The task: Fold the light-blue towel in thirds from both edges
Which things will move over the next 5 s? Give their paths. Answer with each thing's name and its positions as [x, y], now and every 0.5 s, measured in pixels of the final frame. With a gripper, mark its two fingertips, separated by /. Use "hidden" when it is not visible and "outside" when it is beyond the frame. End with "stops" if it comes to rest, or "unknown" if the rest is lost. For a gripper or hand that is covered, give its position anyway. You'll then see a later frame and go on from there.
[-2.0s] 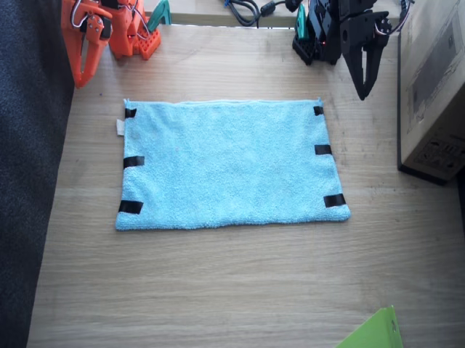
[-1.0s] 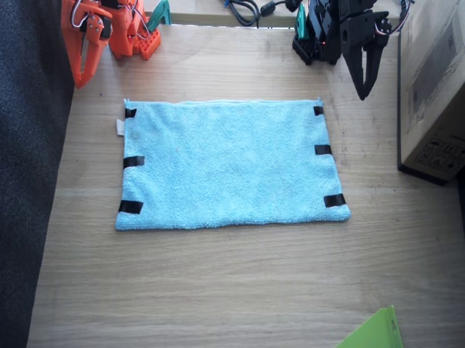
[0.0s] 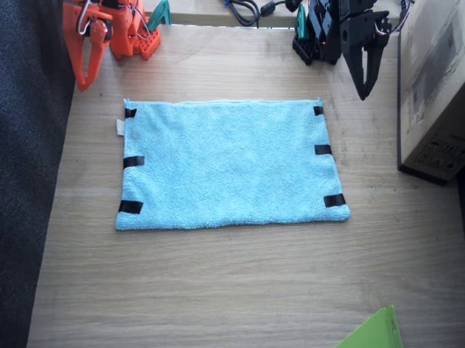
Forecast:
left gripper: [81, 91]/[85, 89] [70, 92]/[75, 92] [86, 104]/[95, 102] [101, 116]/[115, 112] [116, 128]/[135, 123] [118, 130]/[138, 123] [118, 132]/[138, 126] [120, 134]/[139, 128] [120, 137]/[139, 130] stops
right gripper: [363, 100]/[365, 98] [364, 104]/[368, 102] [356, 109]/[364, 109] [348, 115]/[359, 115] [340, 120]/[355, 121] [327, 125]/[342, 127] [327, 125]/[344, 128] [323, 125]/[341, 128] [320, 128]/[338, 131] stops

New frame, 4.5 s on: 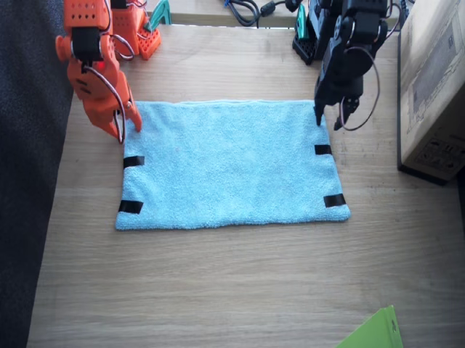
light-blue towel: [230, 164] [230, 164] [230, 164] [228, 164] [227, 165] [228, 164] [231, 165] [238, 164] [245, 164] [251, 162] [253, 162]
left gripper: [120, 138]/[139, 131] [121, 139]/[139, 131] [121, 139]/[139, 131] [123, 138]/[133, 134] [124, 138]/[129, 136] [129, 129]/[134, 127] [142, 122]/[147, 119] [165, 118]/[170, 114] [188, 124]/[193, 118] [203, 130]/[208, 123] [215, 128]/[224, 111]
right gripper: [318, 126]/[335, 130] [319, 126]/[335, 130] [320, 126]/[335, 130] [317, 126]/[325, 127] [317, 125]/[320, 125] [317, 120]/[321, 120] [314, 118]/[318, 118] [312, 116]/[317, 117] [311, 116]/[316, 117] [308, 118]/[313, 119] [303, 119]/[308, 120]

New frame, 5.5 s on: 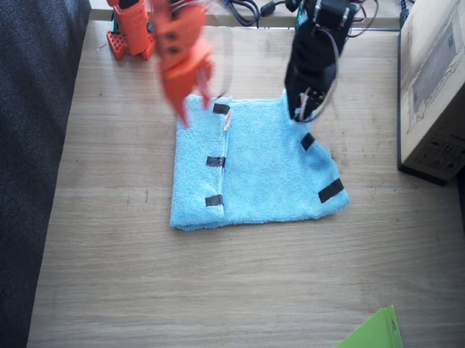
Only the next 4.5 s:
light-blue towel: [251, 162] [239, 162] [230, 157] stops
left gripper: [187, 128]/[206, 109] [153, 151]/[174, 138] [154, 152]/[174, 138] [156, 151]/[176, 136] [158, 150]/[178, 135] [120, 124]/[127, 119] [92, 109]/[96, 106] [86, 100]/[89, 98] [80, 94]/[84, 91] [76, 90]/[80, 88]
right gripper: [292, 119]/[298, 120] [270, 107]/[275, 109] [251, 91]/[255, 92] [242, 96]/[249, 106] [234, 101]/[244, 119] [372, 115]/[378, 116] [380, 111]/[384, 108] [365, 104]/[368, 102] [362, 107]/[365, 104] [365, 101]/[368, 98]

